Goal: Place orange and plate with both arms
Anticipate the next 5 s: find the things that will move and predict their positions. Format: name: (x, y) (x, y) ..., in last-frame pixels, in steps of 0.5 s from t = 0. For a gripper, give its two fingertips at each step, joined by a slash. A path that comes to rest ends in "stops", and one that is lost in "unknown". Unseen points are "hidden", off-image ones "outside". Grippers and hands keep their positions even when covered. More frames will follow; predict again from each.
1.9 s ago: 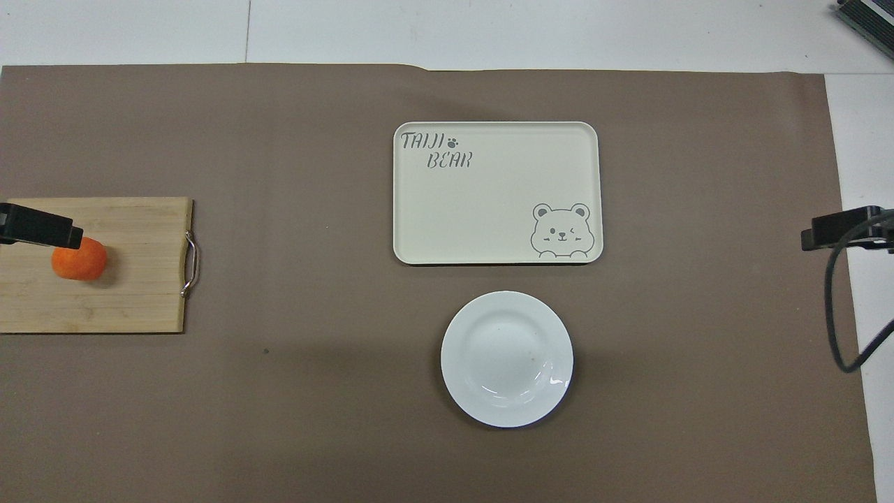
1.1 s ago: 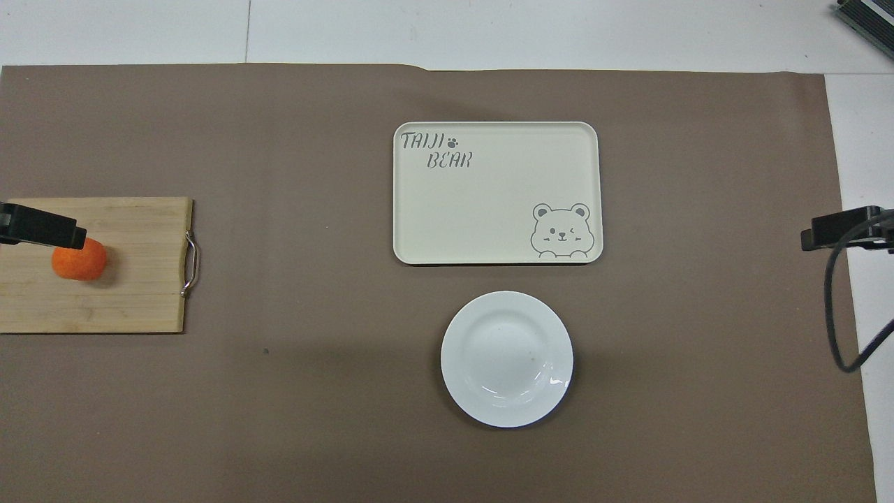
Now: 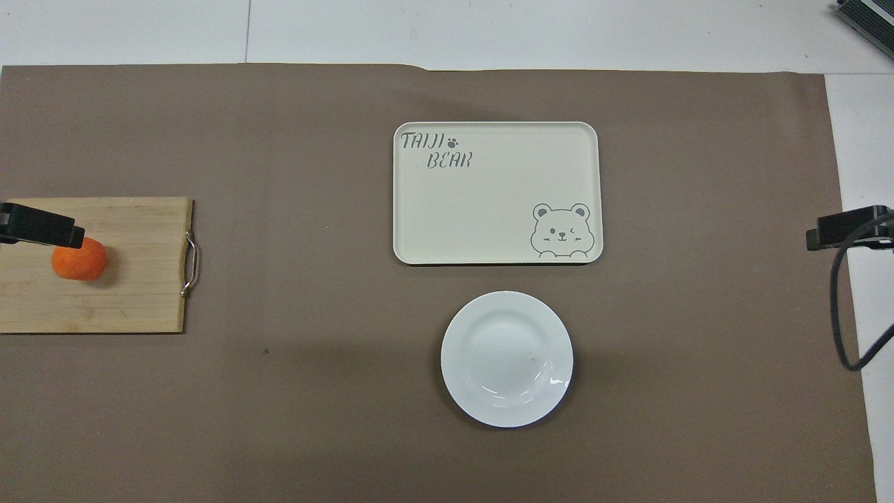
orange: (80, 258) (80, 258) (80, 258) (80, 258) (80, 258) (80, 258) (80, 256) (77, 238) (185, 222) (309, 247) hidden
robot's left gripper: (70, 236)/outside (57, 233)/outside (35, 239)/outside (42, 247)/outside (68, 257)/(13, 248) (93, 263)/(41, 254) (89, 259)/(48, 251) (89, 241)/(46, 232) (197, 225)/(157, 211) (354, 261)/(315, 246) (471, 322)/(430, 308)

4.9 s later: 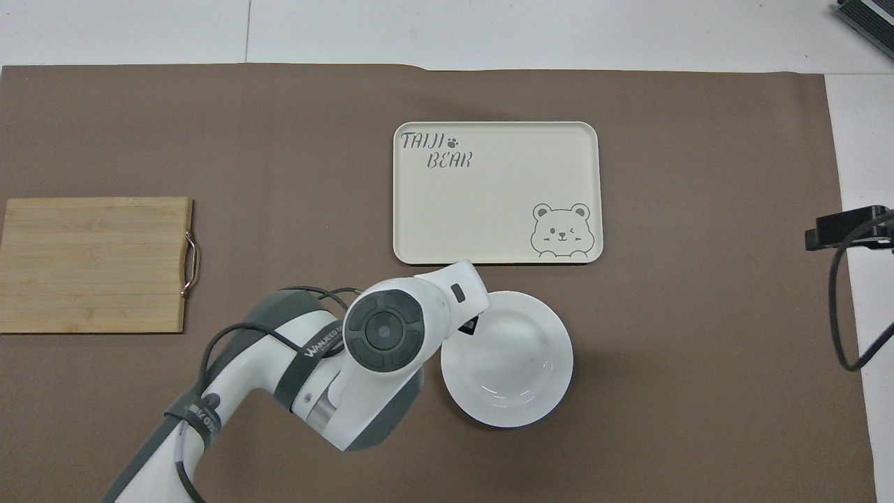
robot's left gripper: (458, 312)/(417, 298) (510, 359)/(469, 344) (520, 364)/(476, 348) (503, 346)/(452, 331) (400, 292)/(347, 278) (223, 222)/(166, 205) (136, 194)/(64, 176) (92, 205)/(14, 188) stops
robot's right gripper: (893, 244)/(813, 240) (885, 244)/(805, 242) (828, 259)/(760, 255) (767, 271)/(710, 268) (702, 294)/(657, 291) (667, 317)/(630, 318) (632, 340)/(603, 342) (609, 353)/(586, 357) (587, 356)/(567, 361) (562, 361)/(543, 366) (551, 364)/(541, 367)

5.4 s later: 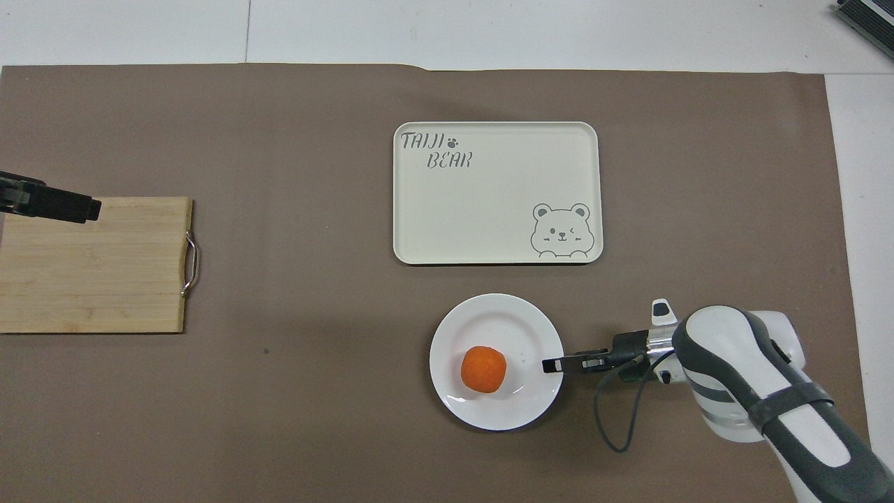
orange: (483, 369) (466, 376) (481, 352) (481, 266) (472, 192) (454, 153) (455, 153) (452, 178) (453, 185) (458, 186) (462, 186)
white round plate: (496, 362) (493, 365) (502, 344) (507, 263) (497, 192) (478, 155) (479, 154) (480, 176) (480, 183) stops
robot's right gripper: (545, 366)/(544, 366) (543, 368)/(542, 368) (551, 352)/(551, 352) (557, 277)/(556, 277) (549, 209)/(549, 208) (526, 169)/(525, 168) (526, 170)/(525, 169) (526, 191)/(525, 190) (535, 199)/(525, 193) (574, 195)/(543, 185) (627, 176)/(587, 176)

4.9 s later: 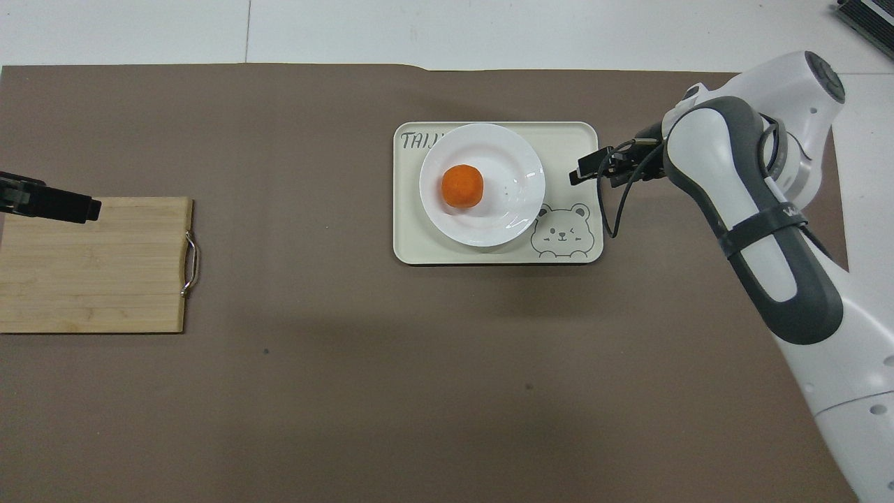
robot's right gripper: (614, 180)/(576, 179) (701, 161)/(646, 165) (776, 195)/(709, 193) (829, 237)/(759, 231) (838, 232)/(767, 225) (888, 236)/(807, 231) (887, 237)/(807, 231) (883, 241)/(802, 236) (884, 248)/(804, 243) stops

